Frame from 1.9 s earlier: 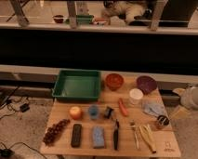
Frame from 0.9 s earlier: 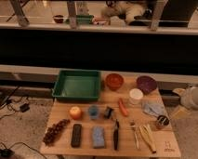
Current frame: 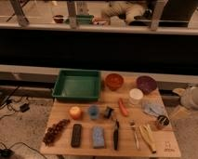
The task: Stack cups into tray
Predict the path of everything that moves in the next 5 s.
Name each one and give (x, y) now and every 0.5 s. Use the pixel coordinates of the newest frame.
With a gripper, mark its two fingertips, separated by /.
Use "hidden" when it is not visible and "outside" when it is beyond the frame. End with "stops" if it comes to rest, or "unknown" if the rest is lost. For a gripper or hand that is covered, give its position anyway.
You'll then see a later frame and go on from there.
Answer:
small shiny metal cup: (162, 122) (162, 122) (162, 122) (162, 122) (162, 122) (162, 122) (162, 122) (162, 124) (161, 126) (161, 125) (160, 116)
robot's right gripper: (172, 115)/(174, 91) (172, 115)/(174, 91) (172, 116)/(173, 92) (162, 126)/(160, 102) (160, 133)/(157, 109) (161, 141)/(158, 117) (166, 140)/(163, 117) (165, 140)/(163, 120) (163, 133)/(162, 126) (162, 128)/(162, 127) (163, 119)/(163, 118)

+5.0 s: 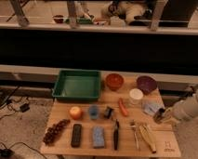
small shiny metal cup: (160, 116) (145, 116) (127, 116) (124, 116) (123, 116) (113, 111) (105, 107) (99, 107) (93, 106) stops
robot's right gripper: (163, 119)/(163, 118) (150, 119)/(149, 117) (132, 120)/(132, 119) (129, 120)/(128, 119) (128, 120)/(128, 118) (115, 115)/(114, 113) (109, 111)/(108, 110) (103, 111)/(102, 110) (96, 111)/(95, 109) stops

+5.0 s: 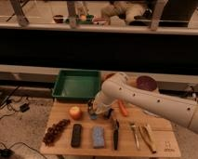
small shiny metal cup: (93, 107) (93, 108) (93, 108) (93, 110) (93, 112) stops
robot's right gripper: (95, 110)/(94, 109) (95, 111)/(94, 110) (96, 114)/(91, 108) (101, 119)/(88, 102) (101, 119)/(88, 102) (101, 119)/(88, 102) (101, 119)/(88, 102) (101, 119)/(88, 102) (101, 119)/(88, 102) (101, 119)/(88, 102) (102, 121)/(89, 104)

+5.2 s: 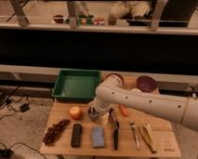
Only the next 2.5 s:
robot's right gripper: (102, 123)/(89, 105) (102, 125)/(88, 108) (103, 126)/(90, 109) (105, 127)/(92, 110) (103, 126)/(92, 111) (99, 125)/(89, 113)

